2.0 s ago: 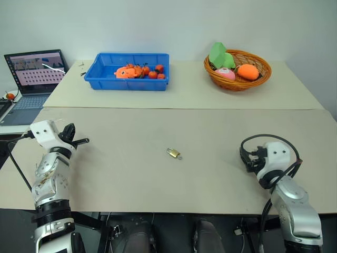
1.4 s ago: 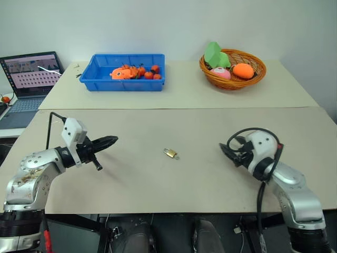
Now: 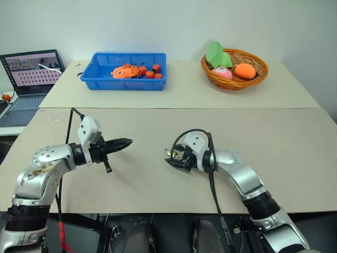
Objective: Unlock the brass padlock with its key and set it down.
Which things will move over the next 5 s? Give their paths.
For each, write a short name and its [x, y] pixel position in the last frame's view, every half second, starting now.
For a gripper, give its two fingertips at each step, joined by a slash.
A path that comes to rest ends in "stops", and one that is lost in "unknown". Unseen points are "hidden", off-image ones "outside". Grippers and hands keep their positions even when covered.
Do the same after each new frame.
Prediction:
brass padlock: [171, 153] [164, 153] [156, 154] [146, 159] [143, 162] [139, 164] stops
small silver key: [177, 157] hidden hidden hidden hidden hidden [146, 166] stops
left gripper: [132, 140]/[132, 142] [128, 137]/[128, 138] [123, 133]/[123, 135] [121, 133]/[121, 134] [124, 133]/[125, 137] [127, 132]/[129, 140] [132, 137]/[134, 152] [138, 154]/[140, 176] [143, 156]/[143, 178] [144, 158]/[144, 174] [145, 160]/[145, 169]
right gripper: [165, 159]/[173, 147] [160, 159]/[166, 148] [153, 159]/[157, 149] [145, 163]/[146, 154] [151, 162]/[155, 150] [158, 160]/[164, 146] [168, 155]/[177, 140] [178, 151]/[191, 139] [174, 172]/[182, 155] stops

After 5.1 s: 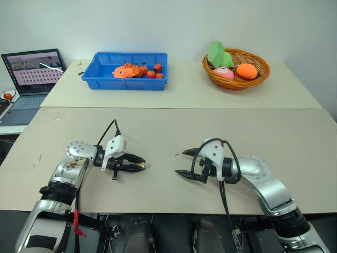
brass padlock: [138, 165] [132, 147] [139, 141] [142, 139] [143, 141] [144, 143] [142, 145] stops
small silver key: [147, 166] [141, 148] [148, 142] [151, 141] [152, 143] [153, 144] [151, 147] stops
left gripper: [145, 161]/[145, 169] [140, 144]/[138, 153] [147, 137]/[146, 146] [150, 136]/[150, 145] [151, 138]/[150, 147] [152, 140]/[151, 149] [150, 142]/[149, 151] stops
right gripper: [175, 170]/[182, 153] [182, 154]/[185, 134] [168, 144]/[167, 130] [161, 149]/[159, 137] [160, 148]/[157, 137] [158, 148]/[155, 137] [157, 149]/[154, 138] [157, 149]/[154, 136] [159, 145]/[157, 130] [156, 147]/[153, 132] [153, 148]/[147, 134]

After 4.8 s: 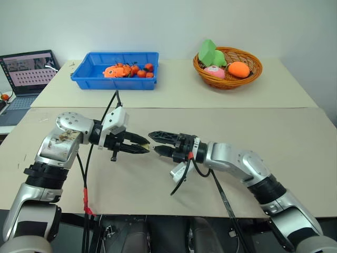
right gripper: [154, 148]/[148, 134] [152, 148]/[146, 134] [153, 149]/[148, 136] [154, 150]/[150, 137] [155, 149]/[151, 139] [153, 145]/[153, 143] [152, 144]/[152, 143] [152, 144]/[152, 143] [154, 145]/[154, 142] [161, 147]/[160, 138] [152, 146]/[150, 138]

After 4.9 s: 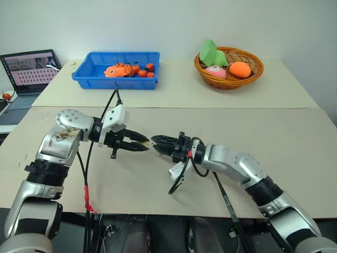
brass padlock: [142, 143] [142, 143] [141, 143] [141, 143] [140, 143] [141, 142] [146, 137] stops
left gripper: [150, 140]/[149, 149] [150, 140]/[149, 149] [149, 139]/[149, 148] [149, 139]/[149, 148] [150, 137]/[149, 149] [140, 119]/[141, 137] [128, 120]/[131, 124] [136, 135]/[137, 136] [139, 127]/[140, 128] [144, 131]/[144, 133] [142, 131]/[143, 133]
right gripper: [153, 145]/[151, 138] [149, 147]/[147, 138] [146, 147]/[144, 138] [145, 146]/[143, 139] [143, 145]/[142, 140] [146, 144]/[144, 138] [150, 139]/[148, 134] stops

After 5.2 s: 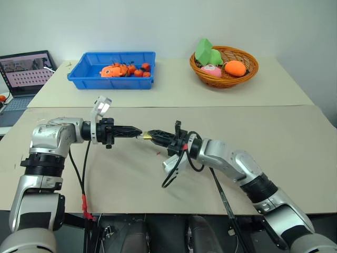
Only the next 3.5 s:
brass padlock: [145, 135] [146, 132] [147, 128] [151, 123] [160, 139] [158, 148] [161, 150] [163, 152]
left gripper: [142, 131]/[142, 133] [141, 131]/[141, 132] [139, 131]/[140, 132] [136, 133]/[136, 134] [148, 140]/[148, 142] [145, 140]/[145, 141] [147, 144]/[147, 146] [148, 148]/[148, 150]
right gripper: [149, 138]/[147, 132] [150, 133]/[148, 127] [152, 129]/[150, 123] [155, 124]/[154, 119] [164, 141]/[163, 135] [163, 149]/[161, 143] [170, 161]/[172, 149] [178, 173]/[182, 154]

